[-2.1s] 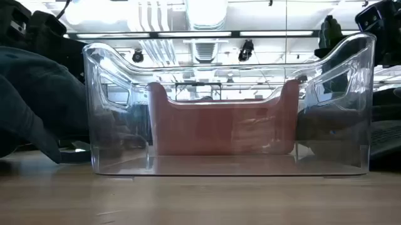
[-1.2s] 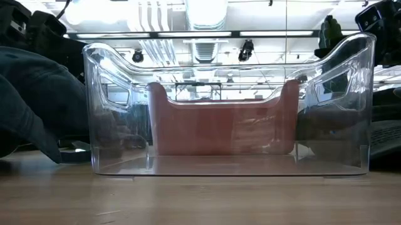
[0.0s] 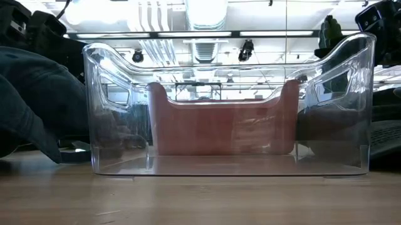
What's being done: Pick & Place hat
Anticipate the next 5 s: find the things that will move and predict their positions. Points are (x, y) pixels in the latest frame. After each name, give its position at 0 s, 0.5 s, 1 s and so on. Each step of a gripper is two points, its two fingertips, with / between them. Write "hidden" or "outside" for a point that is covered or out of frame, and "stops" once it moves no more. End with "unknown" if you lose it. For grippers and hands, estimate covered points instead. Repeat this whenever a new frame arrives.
dark green cap: hidden hidden hidden hidden hidden hidden hidden hidden hidden (393, 55) (307, 31)
right gripper: (315, 52)/(323, 86) (315, 53)/(323, 87) (319, 45)/(328, 79) (326, 31)/(335, 66) outside outside outside outside outside (391, 51)/(399, 49) (334, 22)/(343, 21)

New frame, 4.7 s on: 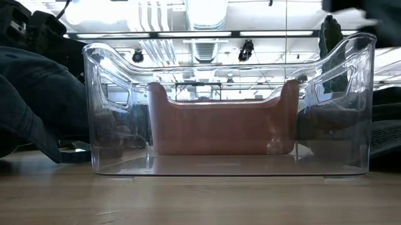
dark green cap: (387, 22) (254, 38) (202, 72) (204, 105) (199, 97) (216, 110) (220, 115) (217, 118) (213, 122) stops
left gripper: (101, 58)/(94, 81) (101, 58)/(94, 81) (101, 58)/(94, 81) (101, 58)/(94, 81) (101, 58)/(94, 81) (101, 58)/(94, 81) (101, 58)/(94, 81) (96, 40)/(96, 62) (88, 19)/(98, 38) (84, 28)/(98, 42) (83, 58)/(96, 66)
right gripper: (390, 22)/(399, 20) (297, 22)/(307, 22) (249, 37)/(261, 39) (256, 76)/(267, 75) (250, 62)/(260, 62) (263, 70)/(273, 69) (279, 92)/(291, 88) (279, 94)/(290, 91) (275, 90)/(285, 89) (272, 89)/(282, 89) (271, 89)/(281, 89)

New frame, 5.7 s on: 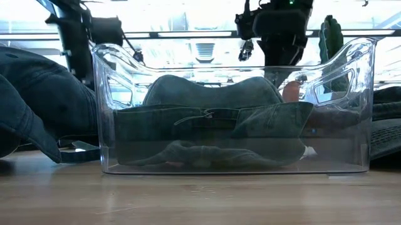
dark green cap: (212, 124) (212, 124) (212, 124) (212, 124) (212, 124) (212, 124) (212, 124) (212, 124) (212, 124) (211, 125) (206, 130)
dark green cap: hidden hidden hidden hidden hidden hidden hidden (135, 80) (145, 56) (160, 36) (184, 63)
left gripper: (80, 100)/(94, 100) (27, 84)/(43, 84) (28, 85)/(44, 84) (66, 96)/(81, 95) (96, 114)/(112, 112) (111, 126)/(123, 125) (116, 123)/(123, 123) (116, 93)/(123, 92) (132, 45)/(138, 43) (151, 11)/(158, 10) (172, 48)/(180, 48)
right gripper: (269, 89)/(278, 89) (263, 88)/(272, 88) (257, 87)/(266, 87) (251, 85)/(261, 85) (247, 84)/(258, 84) (247, 84)/(258, 84) (247, 85)/(258, 85) (245, 63)/(257, 65) (255, 55)/(269, 58) (267, 51)/(282, 55) (276, 47)/(288, 51)

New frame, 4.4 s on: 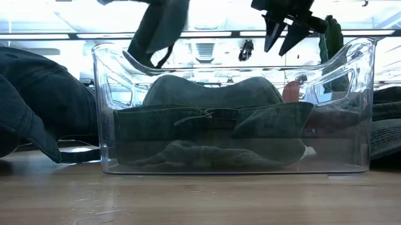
dark green cap: (212, 124) (207, 129) (202, 134) (193, 137) (180, 139) (172, 141) (179, 142) (263, 144) (263, 144) (263, 144) (257, 149)
dark green cap: (155, 31) (179, 57) (202, 83) (213, 93) (215, 91) (216, 91) (222, 91) (266, 72) (273, 67) (269, 66) (257, 63)
clear plastic bin: (234, 114) (233, 114) (232, 114) (229, 113) (224, 111) (221, 109) (222, 109) (246, 108) (246, 108) (246, 108) (229, 108)
left gripper: (147, 3)/(154, 2) (168, 41)/(176, 40) (189, 79)/(198, 78) (194, 72)/(203, 70) (187, 37)/(196, 31) (151, 21)/(163, 14) (160, 84)/(177, 78) (194, 56)/(216, 50) (179, 8)/(185, 4) (147, 72)/(166, 67) (135, 44)/(157, 38)
right gripper: (266, 52)/(281, 56) (274, 47)/(287, 52) (283, 43)/(293, 48) (288, 52)/(298, 56) (291, 69)/(302, 72) (289, 76)/(301, 77) (276, 72)/(291, 75) (254, 59)/(269, 63) outside outside outside

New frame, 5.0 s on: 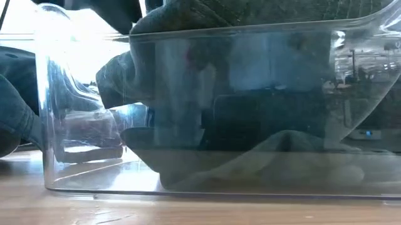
blue denim cap: (43, 103) (43, 103) (43, 103) (43, 103) (43, 103) (43, 103) (39, 101) (35, 98) (29, 114) hidden hidden

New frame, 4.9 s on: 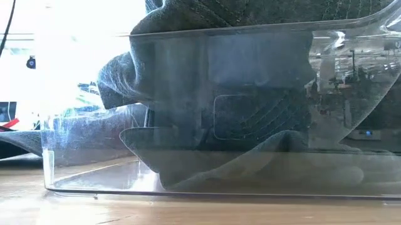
left gripper: outside outside outside (150, 66)/(160, 63) (152, 66)/(161, 63) (157, 63)/(167, 60) (170, 55)/(180, 52) (163, 62)/(172, 59) (160, 62)/(170, 59) (159, 66)/(169, 63) (163, 66)/(172, 63)

